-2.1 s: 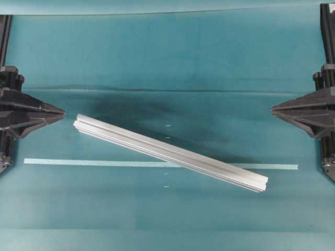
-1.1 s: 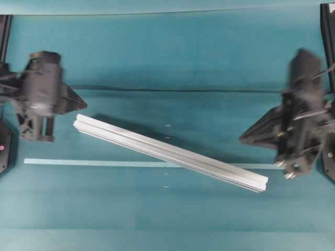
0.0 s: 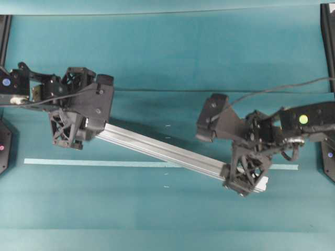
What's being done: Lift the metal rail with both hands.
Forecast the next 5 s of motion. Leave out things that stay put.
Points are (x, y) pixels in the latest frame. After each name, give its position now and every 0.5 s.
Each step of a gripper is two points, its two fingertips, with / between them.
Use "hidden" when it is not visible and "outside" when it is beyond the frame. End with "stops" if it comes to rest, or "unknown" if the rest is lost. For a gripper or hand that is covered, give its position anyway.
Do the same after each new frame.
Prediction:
silver metal rail: (171, 153) (171, 153) (171, 153) (171, 153) (171, 153) (171, 153) (171, 152) (171, 151) (170, 139) (169, 119) (169, 96)
robot's left gripper: (109, 108)/(103, 135) (112, 108)/(103, 143) (111, 115)/(103, 148) (113, 114)/(106, 146) (111, 118)/(104, 148) (109, 126)/(106, 140) (108, 128)/(105, 141) (106, 126)/(103, 140) (102, 114)/(98, 129) (89, 94)/(85, 112) (83, 78)/(80, 98)
robot's right gripper: (221, 180)/(230, 150) (224, 187)/(233, 153) (228, 189)/(236, 156) (228, 190)/(235, 158) (231, 190)/(238, 159) (230, 185)/(235, 165) (227, 184)/(231, 171) (227, 186)/(231, 173) (236, 173)/(240, 158) (246, 150)/(248, 134) (268, 118)/(268, 101)

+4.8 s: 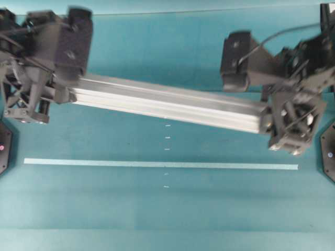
silver metal rail: (168, 104) (170, 84) (170, 66) (170, 69) (168, 99) (167, 125) (166, 137) (167, 143) (167, 149) (167, 152) (167, 153)
robot's left gripper: (87, 81)/(83, 101) (76, 72)/(73, 94) (70, 58)/(67, 81) (72, 61)/(69, 84) (92, 94)/(90, 112) (97, 118)/(94, 132) (102, 131)/(99, 143) (105, 138)/(103, 150) (107, 143)/(105, 155) (107, 146)/(105, 157) (108, 149)/(106, 161)
robot's right gripper: (259, 134)/(259, 117) (277, 104)/(277, 84) (284, 91)/(284, 70) (284, 91)/(284, 70) (256, 115)/(256, 97) (242, 138)/(241, 123) (231, 152)/(231, 138) (230, 160)/(230, 147) (231, 161)/(230, 149) (230, 164)/(229, 151) (229, 164)/(228, 152)

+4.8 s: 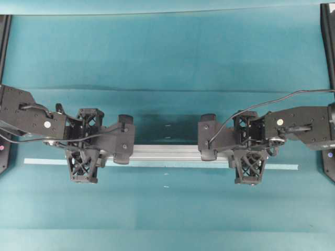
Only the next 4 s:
robot's left gripper: (107, 149)/(105, 161) (108, 148)/(106, 160) (109, 148)/(108, 160) (111, 138)/(105, 171) (109, 138)/(103, 170) (107, 131)/(101, 166) (96, 121)/(91, 158) (86, 104)/(82, 144) (77, 94)/(75, 134)
robot's right gripper: (230, 164)/(229, 152) (229, 165)/(229, 152) (229, 165)/(228, 152) (229, 177)/(228, 145) (228, 176)/(227, 144) (219, 160)/(221, 126) (225, 147)/(227, 112) (242, 137)/(243, 99) (257, 129)/(257, 89)

